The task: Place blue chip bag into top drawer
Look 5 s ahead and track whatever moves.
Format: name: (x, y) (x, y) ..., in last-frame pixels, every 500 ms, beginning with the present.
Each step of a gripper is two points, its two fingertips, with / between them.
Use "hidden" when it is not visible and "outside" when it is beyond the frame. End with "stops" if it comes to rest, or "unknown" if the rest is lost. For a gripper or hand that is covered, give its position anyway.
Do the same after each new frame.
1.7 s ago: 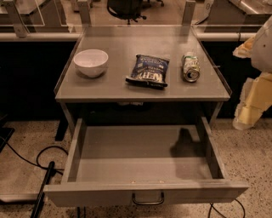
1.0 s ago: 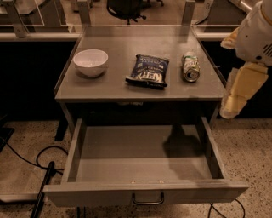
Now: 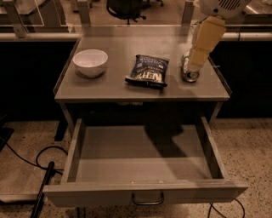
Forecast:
yellow two-finger gripper: (193, 71)/(195, 47) (174, 66)/(176, 43) (155, 60)/(157, 40) (155, 64)/(157, 43) (153, 70)/(155, 47) (150, 76)/(153, 52) (146, 84)/(150, 57) (144, 91)/(149, 62) (145, 93)/(150, 63) (150, 92)/(154, 62) (151, 90)/(155, 63)

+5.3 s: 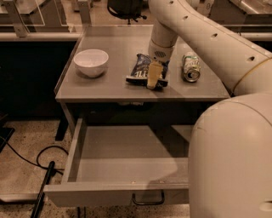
blue chip bag: (149, 70) (150, 68) (150, 67) (151, 67) (153, 66) (153, 65) (153, 64) (153, 70) (153, 76) (156, 87) (156, 99)
yellow two-finger gripper: (151, 88)/(155, 64) (152, 82)/(155, 69) (153, 78)/(155, 72) (153, 77)/(155, 71) (155, 73)/(156, 68) (157, 70)/(158, 65) (158, 69)/(159, 63) (159, 74)/(160, 69) (159, 80)/(161, 75) (163, 91)/(164, 86) (163, 103)/(164, 98)

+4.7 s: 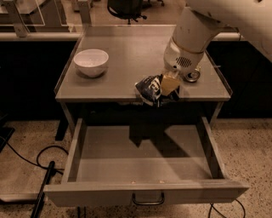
blue chip bag: (157, 90) (155, 103) (153, 115) (151, 135) (147, 142) (147, 150) (146, 154) (144, 157) (143, 161) (144, 159) (146, 151)
yellow two-finger gripper: (164, 95)/(166, 89) (162, 107)/(163, 102) (160, 120)/(161, 114) (156, 139)/(158, 133) (153, 146)/(155, 141) (152, 155)/(153, 149) (150, 159)/(151, 153) (148, 161)/(149, 155) (146, 164)/(148, 158) (146, 163)/(147, 157) (148, 155)/(149, 149)

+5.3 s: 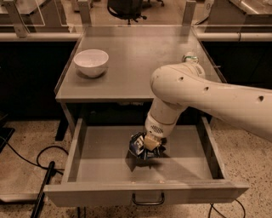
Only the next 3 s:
blue chip bag: (147, 146) (144, 145) (140, 149) (135, 156) (133, 158) (133, 160) (132, 164)
yellow two-finger gripper: (149, 150)/(150, 144) (146, 149)/(147, 144) (141, 152)/(143, 147) (137, 158)/(138, 153) (135, 160)/(136, 155) (134, 162)/(137, 153) (131, 167)/(139, 149)

